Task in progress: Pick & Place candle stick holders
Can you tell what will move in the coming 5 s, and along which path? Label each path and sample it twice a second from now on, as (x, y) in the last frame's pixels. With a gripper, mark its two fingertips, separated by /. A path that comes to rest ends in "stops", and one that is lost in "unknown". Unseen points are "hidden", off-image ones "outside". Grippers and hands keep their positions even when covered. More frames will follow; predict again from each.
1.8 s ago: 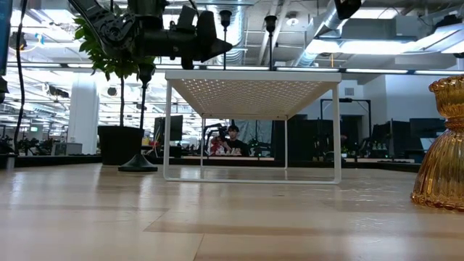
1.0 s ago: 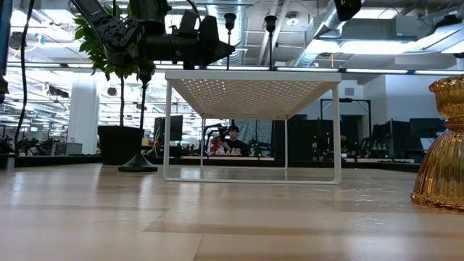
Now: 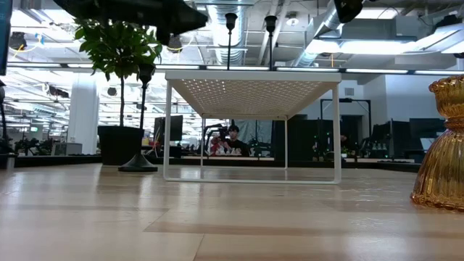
left gripper: (207, 18)/(201, 25) (179, 24)/(173, 31) (153, 28)/(146, 34) (132, 38)/(123, 44) (117, 90)/(110, 93) (125, 101)/(118, 104) (133, 112)/(125, 116) (146, 123)/(136, 126) (154, 118)/(143, 121) (152, 119)/(144, 121) (152, 118)/(148, 120)
right gripper: (325, 0)/(331, 0) (321, 3)/(327, 6) (318, 3)/(324, 8) stops

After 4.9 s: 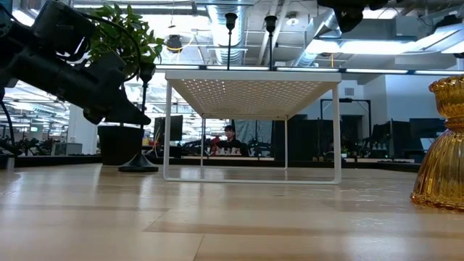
slim black candlestick holder: (142, 120) (150, 105) (173, 40) (197, 35) (220, 39) (243, 44) (249, 53) stops
left gripper: (151, 120)/(147, 121) (158, 109)/(155, 110) (180, 39)/(177, 41) (204, 34)/(200, 36) (228, 40)/(224, 42) (251, 45)/(248, 47) (257, 56)/(253, 57) (256, 55)/(253, 58) (254, 50)/(249, 55) (244, 30)/(239, 41) (234, 14)/(227, 27)
right gripper: (317, 1)/(323, 5) (318, 4)/(323, 8) (319, 7)/(324, 12) (320, 8)/(324, 13) (320, 9)/(325, 14) (321, 10)/(325, 15) (321, 10)/(326, 15) (321, 11)/(326, 16) (321, 11)/(326, 16) (322, 12)/(326, 17) (326, 11)/(331, 17)

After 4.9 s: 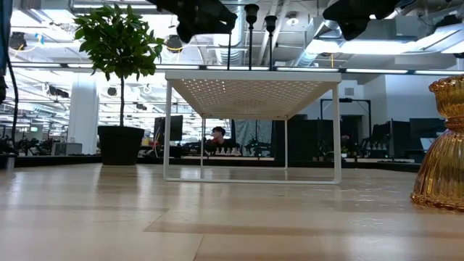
left gripper: (238, 16)/(231, 30) (222, 8)/(215, 18) (204, 2)/(196, 7) (189, 0)/(181, 0) stops
right gripper: (323, 12)/(327, 18) (335, 8)/(342, 14) (358, 3)/(369, 7) (402, 1)/(423, 3) (447, 17)/(462, 17) (463, 36)/(463, 36) outside outside outside outside outside

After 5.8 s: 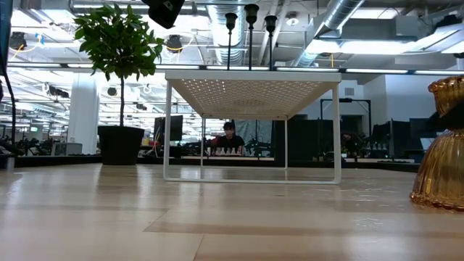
amber glass candle holder: (457, 144) (453, 144) (406, 90) (359, 36) (315, 20) (280, 30) (272, 35) (274, 28) (278, 44) (280, 59) (280, 61)
right gripper: (440, 122)/(423, 123) (431, 122)/(421, 123) (387, 71)/(379, 72) (344, 20)/(336, 21) (300, 9)/(293, 10) (262, 24)/(257, 26) (253, 33)/(249, 29) (260, 14)/(257, 16) (264, 34)/(264, 36) (266, 51)/(269, 52) (268, 42)/(276, 48)

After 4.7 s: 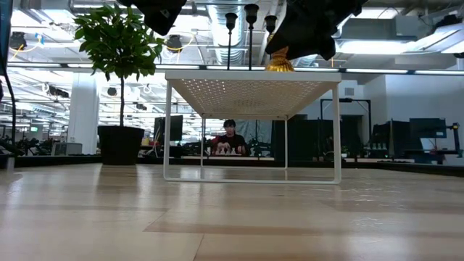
amber glass candle holder: (278, 61) (281, 62) (295, 62) (289, 63) (283, 65) stops
left gripper: (188, 0)/(177, 6) (188, 0)/(177, 6) (188, 0)/(177, 6) (188, 0)/(177, 6) (188, 0)/(177, 6) (188, 0)/(177, 6) (179, 0)/(166, 1) (144, 0)/(130, 0) outside outside outside
right gripper: (265, 51)/(269, 52) (269, 36)/(281, 46) (276, 23)/(281, 38) (274, 20)/(279, 35) (271, 17)/(276, 32) (320, 3)/(326, 5) (349, 0)/(358, 0) (347, 0)/(356, 3) (350, 0)/(360, 2) (353, 0)/(363, 0) (355, 0)/(365, 0)

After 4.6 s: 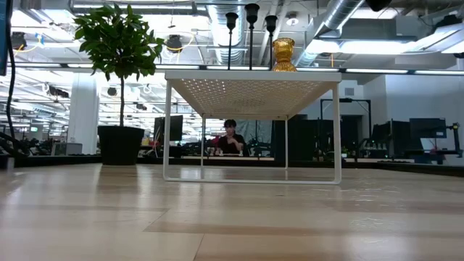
left gripper: outside outside outside (91, 88)/(94, 83) outside (123, 4)/(93, 6) (119, 35)/(95, 37) (115, 67)/(98, 69) (113, 92)/(98, 94) (111, 116)/(98, 117) (109, 140)/(98, 140)
right gripper: (354, 0)/(364, 0) (355, 0)/(365, 0) (356, 0)/(366, 0) (357, 0)/(367, 0) outside (326, 11)/(334, 15) (335, 17)/(343, 21) (344, 23)/(351, 26) (345, 29)/(352, 31) (344, 33)/(350, 36) (343, 38)/(348, 41)

